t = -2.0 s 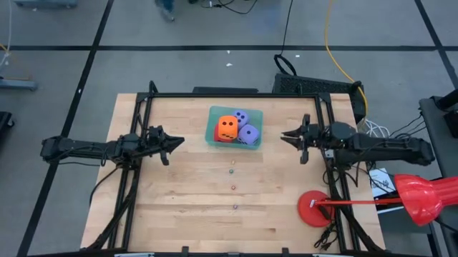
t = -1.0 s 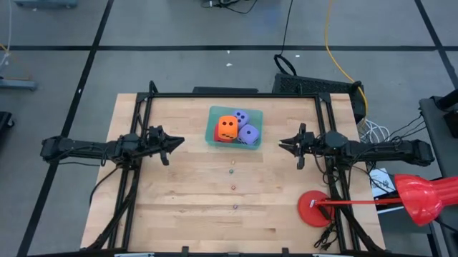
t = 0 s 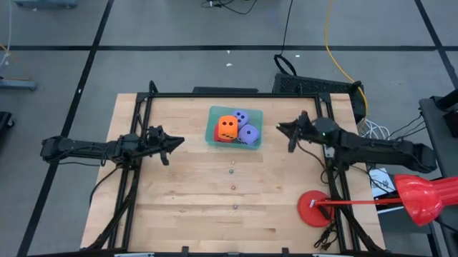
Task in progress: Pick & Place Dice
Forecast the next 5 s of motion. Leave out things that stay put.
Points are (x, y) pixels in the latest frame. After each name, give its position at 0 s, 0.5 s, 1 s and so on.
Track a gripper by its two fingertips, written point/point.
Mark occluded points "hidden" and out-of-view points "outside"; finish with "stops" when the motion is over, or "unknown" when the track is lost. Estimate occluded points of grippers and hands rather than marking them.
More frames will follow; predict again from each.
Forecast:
small yellow die: (278, 126) (266, 119) (258, 116) (258, 118) (258, 118) (257, 119) (255, 120) (253, 123) (253, 122) hidden hidden
robot's right gripper: (277, 126)/(278, 125) (262, 114)/(263, 113) (257, 116)/(258, 115) (255, 117)/(257, 114) (254, 120)/(257, 115) (255, 118)/(258, 112) (251, 124)/(254, 118) (250, 125)/(253, 120) (250, 123)/(253, 118) (251, 119)/(254, 113) (253, 124)/(254, 117)

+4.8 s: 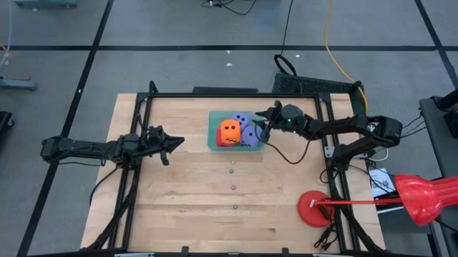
robot's left gripper: (185, 139)/(185, 140) (185, 139)/(185, 140) (184, 138)/(185, 139) (182, 133)/(183, 134) (193, 143)/(193, 144) (208, 149)/(210, 154) (222, 156)/(224, 165) (228, 166)/(231, 173) stops
robot's right gripper: (252, 119)/(255, 114) (269, 119)/(269, 116) (281, 132)/(281, 132) (279, 144)/(279, 144) (280, 155)/(279, 145) (280, 159)/(278, 148) stops

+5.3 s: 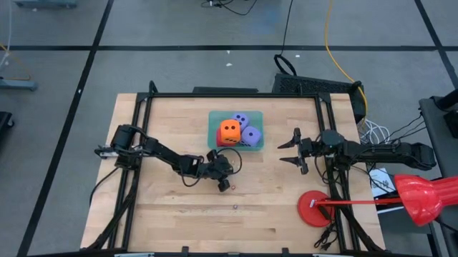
small green die: (231, 171) (233, 165) (220, 148) hidden hidden hidden hidden hidden hidden hidden (210, 133)
robot's left gripper: (231, 168)/(233, 171) (236, 167)/(237, 170) (212, 131)/(213, 134) (211, 130)/(212, 133) (213, 132)/(214, 135) (213, 137)/(214, 139) (213, 136)/(214, 140) (211, 129)/(215, 141) (210, 128)/(213, 136) (204, 119)/(204, 120) (181, 123)/(181, 123)

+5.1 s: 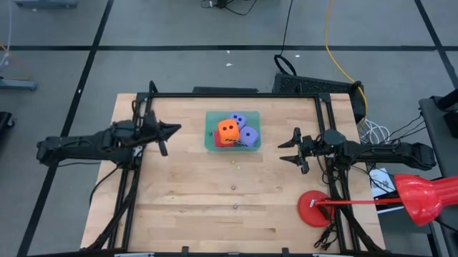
robot's left gripper: (182, 125)/(182, 125) (184, 131)/(184, 131) (185, 135)/(185, 136) (191, 135)/(191, 136) (205, 143)/(205, 143) (220, 153)/(220, 154) (225, 157)/(225, 158) (231, 184)/(231, 185) (231, 186)/(232, 196) (232, 181)/(235, 191) (233, 183)/(234, 190)
robot's right gripper: (280, 158)/(278, 149) (280, 158)/(278, 148) (280, 158)/(278, 148) (278, 148)/(278, 145) stops

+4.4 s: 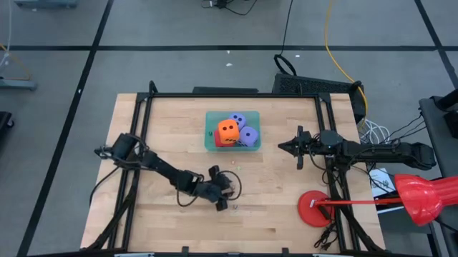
small red die: (233, 188) (233, 188) (233, 188) (233, 188) (244, 181) (253, 175) stops
robot's left gripper: (233, 182)/(235, 192) (232, 183)/(234, 190) (234, 185)/(235, 191) (234, 185)/(236, 191) (236, 188)/(236, 189) (238, 187)/(238, 187) (211, 163)/(211, 163) (200, 147)/(200, 147) (196, 141)/(196, 142) (196, 150)/(195, 150) (195, 150)/(195, 150)
robot's right gripper: (278, 147)/(278, 147) (278, 147)/(278, 147) (278, 147)/(278, 147) (278, 147)/(278, 147) (278, 147)/(278, 147) (279, 148)/(279, 148) (278, 152)/(278, 150) (274, 160)/(274, 154) (268, 174)/(267, 162) (253, 178)/(254, 167) (253, 179)/(256, 169)

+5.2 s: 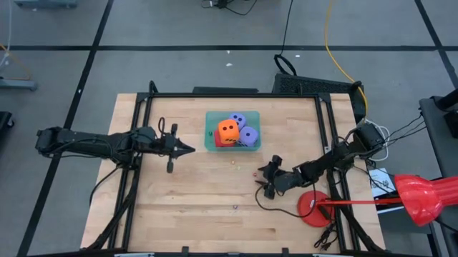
small red die: (255, 174) (255, 174) (255, 174) (255, 174) (255, 174) (255, 174) (254, 175) (253, 176) (257, 157) (257, 133) hidden
robot's right gripper: (255, 180)/(258, 169) (254, 179)/(257, 168) (253, 178)/(257, 168) (251, 178)/(256, 169) (253, 178)/(257, 172) (256, 179)/(259, 173) (257, 177)/(258, 175) (251, 180)/(251, 177) (257, 159)/(257, 156) (257, 129)/(259, 127) (249, 123)/(251, 121)

